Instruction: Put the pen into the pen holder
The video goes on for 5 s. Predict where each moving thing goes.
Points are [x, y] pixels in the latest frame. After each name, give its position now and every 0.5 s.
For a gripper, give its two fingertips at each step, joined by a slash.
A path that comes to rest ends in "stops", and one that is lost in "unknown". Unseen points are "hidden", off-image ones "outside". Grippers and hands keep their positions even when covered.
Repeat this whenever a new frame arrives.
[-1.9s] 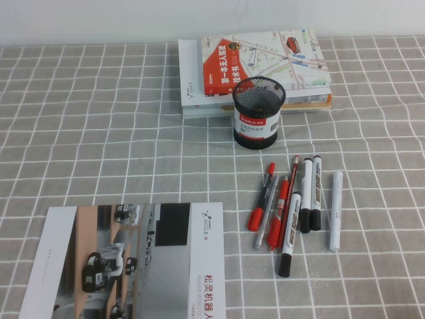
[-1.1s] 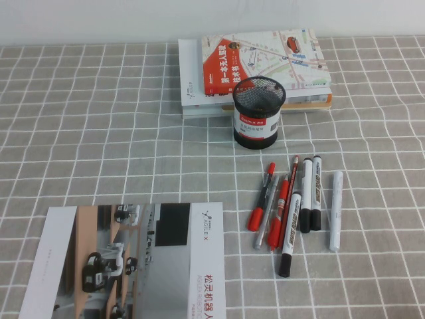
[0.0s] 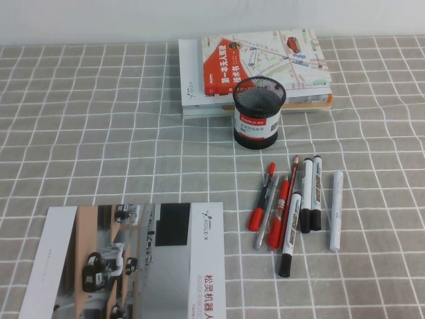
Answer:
white marker pen: [336, 211] [336, 211] [336, 211] [336, 211] [336, 211] [336, 211] [337, 171] [338, 105] [297, 59] [268, 56] [261, 95]
robot's right gripper: outside outside outside [369, 167]/[369, 167] [331, 194]/[332, 194] [328, 191]/[350, 191] [333, 196]/[340, 196] [333, 88]/[340, 88] [305, 18]/[312, 17] [258, 37]/[264, 35] [255, 43]/[275, 37]

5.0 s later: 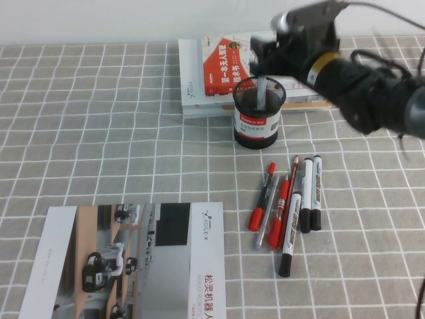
robot's right gripper: [255, 43]/[275, 37] outside [409, 43]/[409, 43] outside outside outside outside outside outside stops

